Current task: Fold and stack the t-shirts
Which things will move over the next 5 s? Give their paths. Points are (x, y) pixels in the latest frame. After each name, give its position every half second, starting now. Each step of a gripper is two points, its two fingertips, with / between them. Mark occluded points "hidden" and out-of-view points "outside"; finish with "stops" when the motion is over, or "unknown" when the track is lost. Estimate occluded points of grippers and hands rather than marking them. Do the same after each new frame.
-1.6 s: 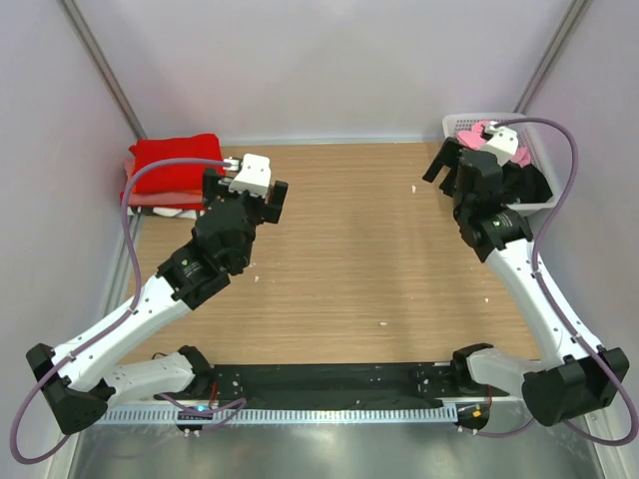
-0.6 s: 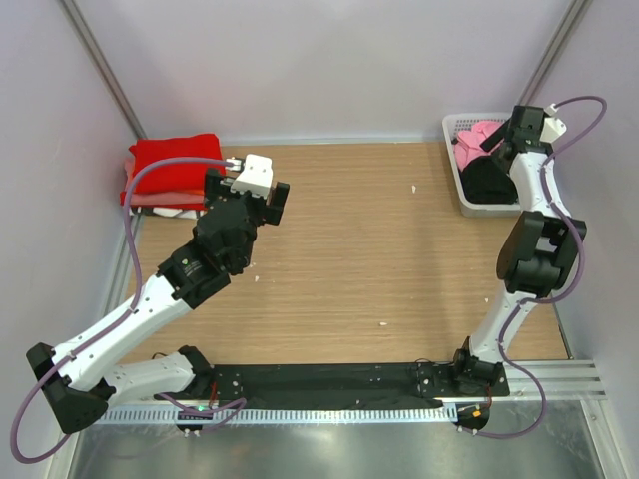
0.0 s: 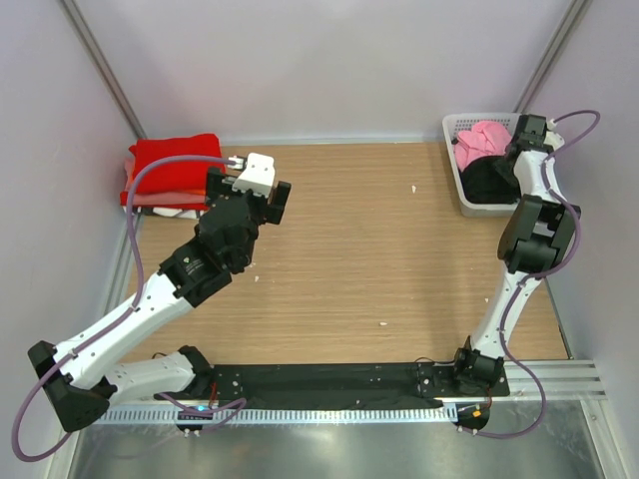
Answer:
black t-shirt: (504, 182) (479, 182) (455, 182) (422, 181) (329, 171) (299, 242) (290, 259) (299, 260) (315, 260) (332, 260) (336, 260)
robot's left gripper: (228, 176)/(272, 185) (229, 176)/(273, 186) (231, 176)/(275, 187) (229, 176)/(273, 185) (219, 175)/(264, 182) (237, 160)/(283, 165) (220, 264)/(259, 262) (210, 282)/(245, 269) (220, 308)/(250, 291) (231, 306)/(255, 292) (252, 291)/(252, 291)
robot's right gripper: (499, 173)/(508, 182) (497, 152)/(498, 153) (475, 65)/(476, 66) (379, 152)/(380, 152) (374, 92)/(376, 92) (409, 242)/(442, 254) (393, 265)/(423, 276) (392, 270)/(410, 277) (428, 211)/(429, 211) (450, 234)/(450, 234) (456, 235)/(456, 235)

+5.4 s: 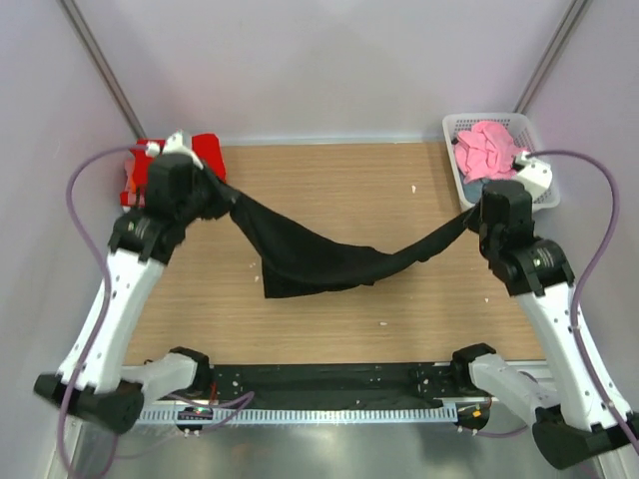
black t-shirt: (332, 255) (344, 247) (342, 246) (342, 246) (342, 246) (342, 246) (342, 246) (347, 262) (353, 299) (361, 278) (302, 251)
robot's left gripper: (238, 194)/(238, 193) (240, 236)/(264, 222) (257, 278)/(275, 271) (277, 281)/(292, 277) (280, 271)/(293, 267) (284, 273)/(288, 272) (283, 259)/(283, 259) (222, 212)/(222, 212) (123, 241)/(123, 241) (225, 159)/(225, 159) (214, 213)/(244, 201)
robot's right gripper: (480, 207)/(481, 208) (459, 207)/(460, 207) (451, 218)/(452, 218) (448, 223)/(449, 223) (446, 222)/(447, 222) (446, 221)/(447, 221) (444, 220)/(445, 221) (468, 198)/(469, 198) (605, 266)/(606, 266) (502, 93)/(503, 93) (404, 177)/(439, 183)

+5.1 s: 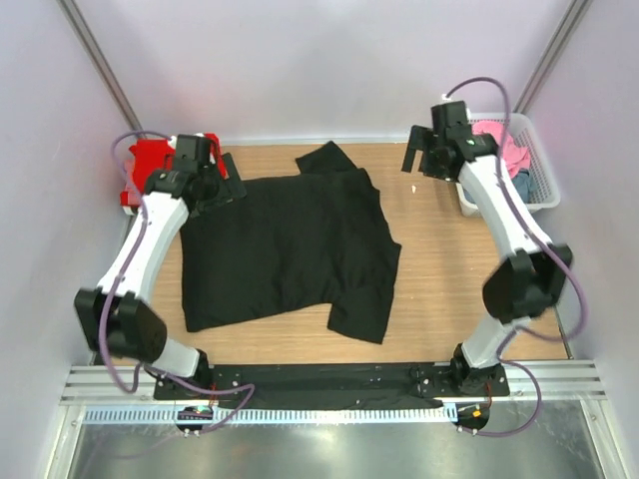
black t-shirt: (293, 246) (288, 240) (288, 239) (322, 239) (334, 248) stops
robot's left gripper: (212, 209)/(243, 196) (215, 250)/(246, 238) (194, 250)/(228, 241) (194, 255)/(229, 246) (197, 256)/(231, 248) (201, 257)/(235, 249) (202, 257)/(235, 249) (202, 258)/(236, 250) (217, 277)/(249, 265) (226, 326)/(254, 308) (225, 325)/(239, 314)
robot's right gripper: (409, 170)/(445, 177) (341, 221)/(372, 222) (333, 224)/(360, 228) (384, 225)/(409, 238) (398, 246)/(428, 259) (370, 292)/(402, 295) (367, 344)/(394, 343) (379, 344)/(383, 344) (404, 316)/(405, 316) (414, 311)/(415, 311) (417, 307)/(417, 307)

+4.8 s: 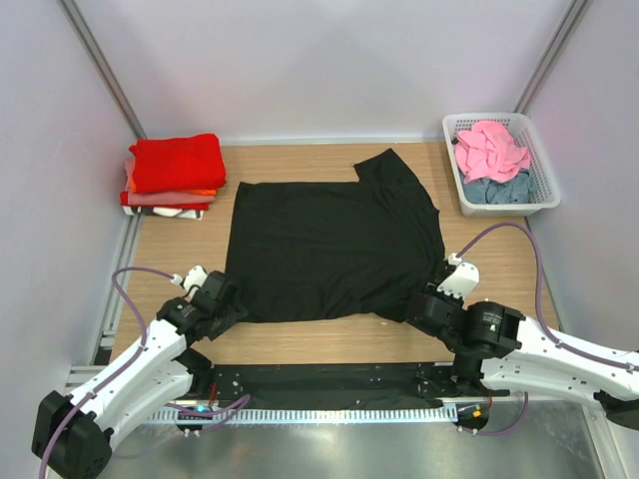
black t-shirt: (337, 247) (337, 247) (337, 247) (337, 240) (337, 233) (336, 231) stops
robot's left gripper: (224, 325)/(242, 311) (225, 322)/(234, 315) (231, 312)/(231, 312) (235, 284)/(235, 284) (233, 258)/(233, 258) (234, 243)/(234, 243) (234, 243)/(235, 243) (231, 241)/(231, 241) (229, 247)/(229, 247) (206, 207)/(238, 190) (188, 203)/(224, 189)
robot's right gripper: (417, 307)/(417, 307) (418, 305)/(419, 306) (419, 305)/(419, 305) (422, 286)/(423, 286) (420, 258)/(420, 258) (411, 238)/(412, 238) (409, 232)/(410, 232) (412, 226)/(412, 226) (410, 224)/(410, 224) (395, 192)/(427, 196) (389, 240)/(408, 245)

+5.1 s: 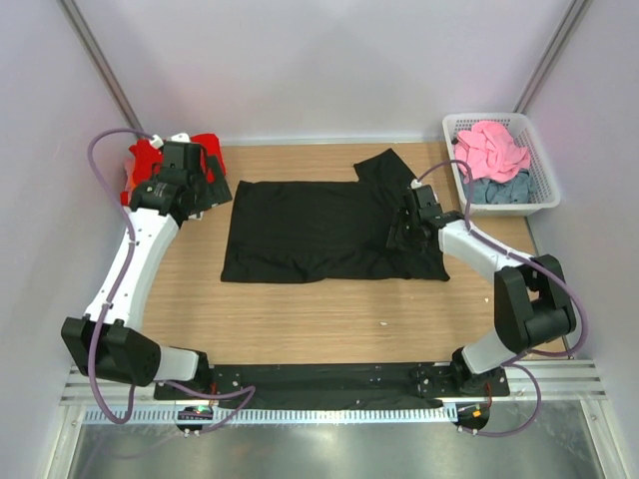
robot's left gripper: (186, 208)/(223, 195) (176, 203)/(214, 189) (175, 202)/(212, 189) (174, 203)/(212, 189) (175, 203)/(212, 189) (177, 204)/(214, 191) (179, 206)/(216, 194) (180, 207)/(217, 196) (200, 190)/(234, 181) (242, 181)/(267, 174) (247, 186)/(268, 179)
robot's right gripper: (387, 246)/(402, 250) (383, 249)/(396, 253) (386, 245)/(388, 245) (366, 217)/(384, 222) (362, 157)/(382, 161) (376, 153)/(398, 156) (376, 153)/(398, 156) (387, 152)/(388, 153) (393, 160)/(394, 160) (412, 183)/(412, 183) (415, 188)/(415, 188)

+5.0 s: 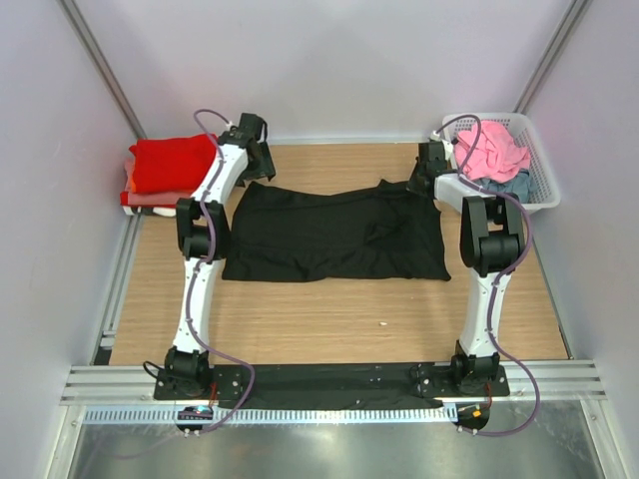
robot's left gripper: (247, 186)/(268, 179) (250, 184)/(262, 180) (253, 182)/(253, 182) (238, 167)/(238, 167) (238, 182)/(238, 182) (231, 194)/(231, 194) (230, 198)/(230, 198) (221, 214)/(226, 212) (223, 211)/(234, 206) (249, 227)/(257, 224) (267, 266)/(275, 264)
robot's right gripper: (415, 188)/(415, 188) (415, 186)/(416, 187) (409, 180)/(409, 180) (403, 161)/(403, 161) (405, 171)/(405, 172) (407, 197)/(408, 197) (413, 202)/(413, 203) (411, 225)/(428, 231) (413, 228)/(434, 237) (396, 247)/(418, 254) (373, 196)/(394, 202)

